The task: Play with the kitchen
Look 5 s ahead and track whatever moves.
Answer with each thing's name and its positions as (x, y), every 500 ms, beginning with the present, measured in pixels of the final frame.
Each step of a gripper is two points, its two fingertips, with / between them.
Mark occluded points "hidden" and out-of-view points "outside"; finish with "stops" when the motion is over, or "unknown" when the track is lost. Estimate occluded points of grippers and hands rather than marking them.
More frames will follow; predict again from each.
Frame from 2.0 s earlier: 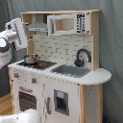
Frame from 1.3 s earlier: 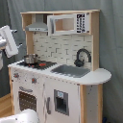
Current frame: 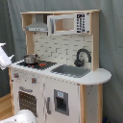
gripper: (5, 45)/(12, 54) (5, 49)/(13, 57) (7, 53)/(15, 59) (9, 56)/(18, 62) (11, 61)/(20, 65) (14, 68)/(23, 72) (23, 76)/(31, 78) (29, 80)/(37, 83) (31, 78)/(38, 82) (32, 79)/(36, 81) (34, 80)/(34, 80)

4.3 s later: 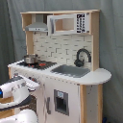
gripper: (31, 78)/(38, 82) (34, 80)/(34, 80) (34, 80)/(34, 80) (34, 80)/(34, 80) (34, 80)/(34, 80) (34, 80)/(34, 80) (34, 80)/(34, 80) (33, 77)/(35, 83) (30, 76)/(34, 86) (20, 72)/(25, 82) (17, 65)/(23, 75)

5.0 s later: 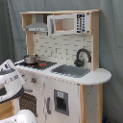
gripper: (17, 65)/(23, 75) (15, 58)/(23, 67) (14, 48)/(22, 57) (16, 39)/(24, 48) (18, 33)/(26, 42) (19, 30)/(26, 40) (20, 28)/(27, 39) (22, 27)/(28, 38) (23, 23)/(29, 35) (26, 20)/(32, 32) (30, 18)/(36, 31)

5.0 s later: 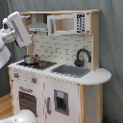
gripper: (30, 18)/(36, 31) (37, 19)/(42, 32) (45, 21)/(48, 35) (49, 23)/(51, 37) (51, 30)/(51, 30) (55, 30)/(55, 30) (60, 28)/(60, 28) (58, 27)/(58, 27) (55, 27)/(55, 27) (54, 25)/(54, 25) (55, 24)/(55, 24)

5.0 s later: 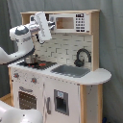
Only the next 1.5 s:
white microwave door: (69, 23) (71, 23) (71, 22) (72, 22)
gripper: (55, 24)/(55, 24) (55, 22)/(55, 22) (56, 20)/(56, 20) (50, 20)/(50, 20)

